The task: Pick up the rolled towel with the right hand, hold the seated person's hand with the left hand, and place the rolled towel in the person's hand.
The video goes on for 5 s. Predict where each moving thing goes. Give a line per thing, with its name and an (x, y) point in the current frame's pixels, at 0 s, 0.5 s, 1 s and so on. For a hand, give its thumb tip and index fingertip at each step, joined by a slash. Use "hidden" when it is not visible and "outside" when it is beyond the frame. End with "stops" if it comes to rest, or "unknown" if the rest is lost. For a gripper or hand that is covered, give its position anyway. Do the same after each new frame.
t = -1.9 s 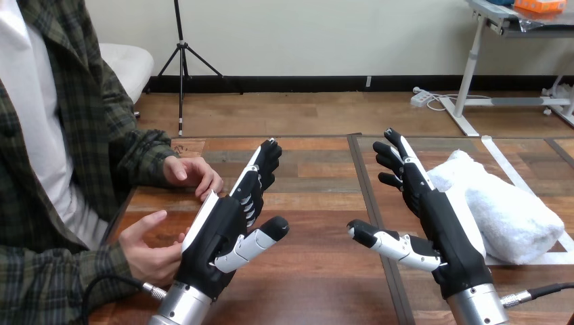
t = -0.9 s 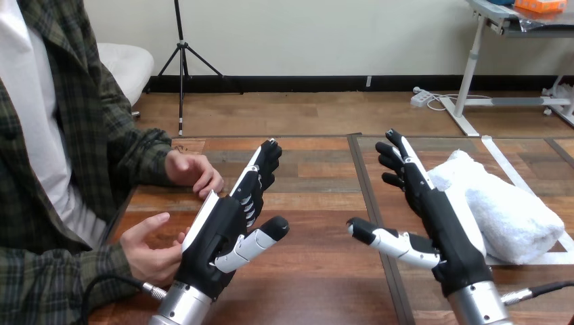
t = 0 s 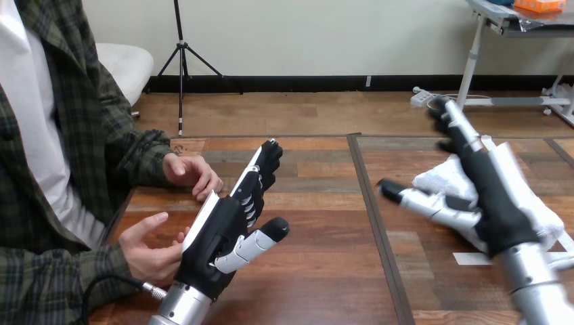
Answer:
left robot hand: (284, 224)/(274, 140) (283, 223)/(273, 140) (282, 223)/(272, 139) (283, 223)/(273, 138) (284, 224)/(273, 139) (283, 229)/(272, 145) (281, 235)/(269, 151) (277, 241)/(266, 156) (279, 237)/(265, 141) (280, 243)/(267, 144) (278, 244)/(264, 145)
right robot hand: (380, 185)/(438, 100) (409, 166)/(472, 77) (429, 154)/(490, 67) (442, 148)/(496, 72) (451, 151)/(503, 88) (449, 176)/(496, 126) (453, 197)/(497, 155) (462, 210)/(506, 175) (450, 219)/(499, 183) (448, 226)/(497, 185) (452, 230)/(501, 186)
human hand on the right: (181, 172)/(195, 193) (180, 176)/(194, 194) (181, 183)/(193, 197) (182, 184)/(194, 196) (183, 186)/(195, 197) (183, 189)/(195, 198) stops

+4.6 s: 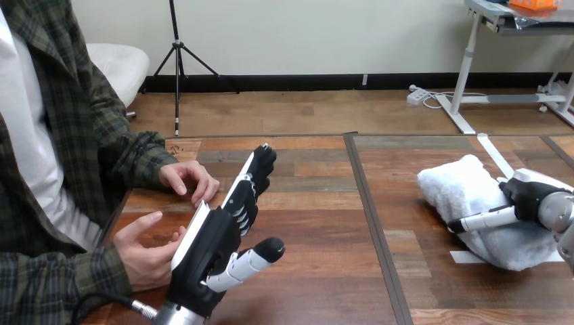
rolled white towel: (488, 213) (489, 213) (489, 214) (489, 214) (488, 215) (484, 203) (484, 183) (491, 156) (498, 136) (499, 125) (496, 119)
left robot hand: (280, 244)/(267, 145) (278, 244)/(264, 145) (279, 241)/(264, 138) (274, 241)/(259, 137) (272, 243)/(257, 141) (272, 244)/(258, 142) (273, 245)/(259, 142) (278, 247)/(260, 143) (288, 256)/(260, 148) (282, 263)/(247, 150) (249, 257)/(214, 136)
right robot hand: (448, 227)/(498, 185) (453, 231)/(502, 187) (461, 234)/(505, 186) (477, 239)/(508, 184) (483, 241)/(507, 184) (467, 224)/(504, 174) (459, 200)/(506, 159) (463, 170)/(518, 136) (469, 151)/(528, 118) (470, 141)/(530, 106) (469, 137)/(526, 98)

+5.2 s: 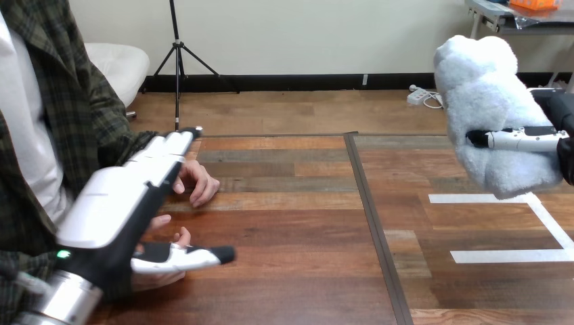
rolled white towel: (495, 118) (492, 118) (491, 118) (491, 113) (492, 99) (495, 94) (497, 93) (498, 93) (497, 95) stops
left robot hand: (233, 254)/(200, 130) (201, 254)/(178, 131) (161, 264)/(153, 136) (127, 286)/(128, 173) (113, 299)/(115, 202) (106, 307)/(109, 213) (101, 308)/(105, 222) (100, 312)/(102, 240) (99, 311)/(95, 237) (97, 297)/(91, 231) (99, 286)/(91, 221)
right robot hand: (467, 136)/(524, 95) (465, 137)/(521, 93) (464, 136)/(520, 92) (464, 134)/(519, 87) (466, 124)/(523, 75) (468, 119)/(525, 69) (469, 119)/(527, 68) (470, 121)/(529, 68) (470, 124)/(529, 70) (467, 122)/(526, 66) (466, 123)/(524, 66)
human hand on the left: (170, 217)/(184, 228) (170, 218)/(184, 228) (172, 218)/(185, 228) (173, 218)/(186, 227) (175, 218)/(187, 227) (175, 218)/(188, 226) (176, 218)/(189, 226) (177, 218)/(189, 227) (177, 216)/(189, 225) (175, 210)/(187, 218) (169, 191)/(184, 199)

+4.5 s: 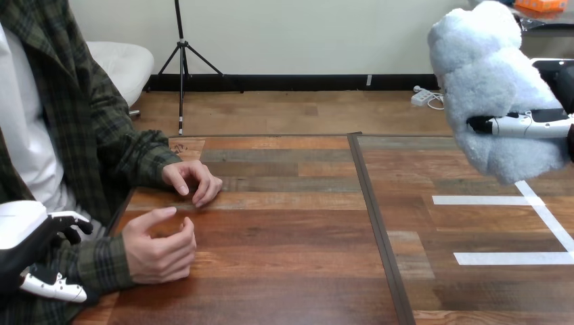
rolled white towel: (494, 93) (493, 93) (492, 93) (491, 93) (490, 94) (489, 95) (483, 99) (458, 114) (427, 125) (394, 135) (377, 153)
left robot hand: (97, 297)/(91, 231) (99, 286)/(91, 221) (101, 276)/(92, 212) (103, 265)/(93, 203) (108, 262)/(96, 200) (113, 259)/(100, 196) (118, 257)/(103, 194) (123, 255)/(109, 193) (129, 252)/(114, 190) (137, 248)/(121, 185) (146, 247)/(129, 183)
right robot hand: (467, 122)/(526, 66) (466, 123)/(524, 66) (465, 124)/(523, 66) (465, 125)/(522, 66) (464, 125)/(521, 67) (463, 126)/(521, 68) (457, 129)/(514, 71) (434, 143)/(485, 83) (405, 157)/(449, 90) (376, 170)/(415, 98) (361, 187)/(393, 116)
human hand on the left: (175, 210)/(187, 218) (169, 191)/(184, 199) (164, 172)/(180, 179) (158, 154)/(176, 160) (160, 151)/(178, 158) (162, 149)/(181, 156) (164, 147)/(185, 155) (169, 148)/(194, 156) (173, 144)/(208, 156) (185, 140)/(228, 157) (202, 140)/(242, 159)

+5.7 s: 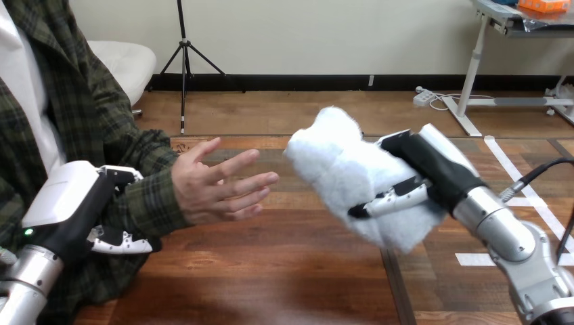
rolled white towel: (363, 180) (348, 190) (336, 198) (327, 202) (323, 205) (322, 209) (317, 210) (309, 206) (302, 196) (296, 185) (290, 174)
left robot hand: (160, 244)/(143, 180) (169, 243)/(152, 178) (184, 245)/(166, 179) (197, 247)/(180, 182) (206, 250)/(188, 184) (209, 250)/(190, 185) (209, 249)/(190, 185) (206, 246)/(186, 182) (203, 241)/(181, 178) (206, 236)/(176, 164) (211, 230)/(171, 148)
right robot hand: (349, 212)/(375, 145) (335, 222)/(358, 154) (323, 231)/(343, 161) (312, 237)/(331, 167) (308, 241)/(325, 170) (306, 244)/(323, 174) (299, 246)/(318, 176) (291, 242)/(311, 173) (285, 234)/(306, 164) (280, 217)/(301, 146) (275, 199)/(295, 127)
human hand on the left: (220, 140)/(258, 153) (229, 137)/(269, 150) (245, 148)/(286, 147) (259, 157)/(303, 146) (265, 161)/(305, 153) (265, 166)/(294, 163) (260, 165)/(288, 163) (253, 161)/(280, 159) (245, 155)/(272, 151) (236, 149)/(265, 143) (228, 142)/(259, 134)

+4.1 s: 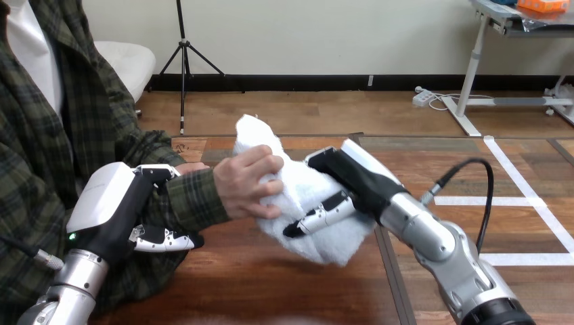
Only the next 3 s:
rolled white towel: (300, 194) (295, 183) (289, 172) (283, 161) (280, 156) (289, 155) (323, 171)
left robot hand: (203, 241)/(180, 177) (207, 235)/(175, 161) (212, 229)/(170, 145) (216, 224)/(164, 128) (219, 222)/(174, 125) (222, 222)/(179, 120) (224, 225)/(182, 117)
right robot hand: (284, 232)/(305, 162) (279, 213)/(300, 142) (274, 195)/(294, 123) (269, 177)/(289, 103) (279, 170)/(300, 94) (293, 168)/(319, 90) (306, 173)/(338, 95)
human hand on the left: (243, 154)/(270, 149) (235, 147)/(264, 141) (226, 141)/(258, 133) (218, 135)/(252, 125) (220, 133)/(257, 129) (226, 144)/(263, 137) (242, 179)/(281, 181)
human hand on the right: (187, 193)/(200, 202) (189, 193)/(202, 202) (190, 192)/(204, 201) (192, 192)/(206, 201) (227, 186)/(246, 202) (264, 159)/(281, 179) (331, 149)/(338, 153)

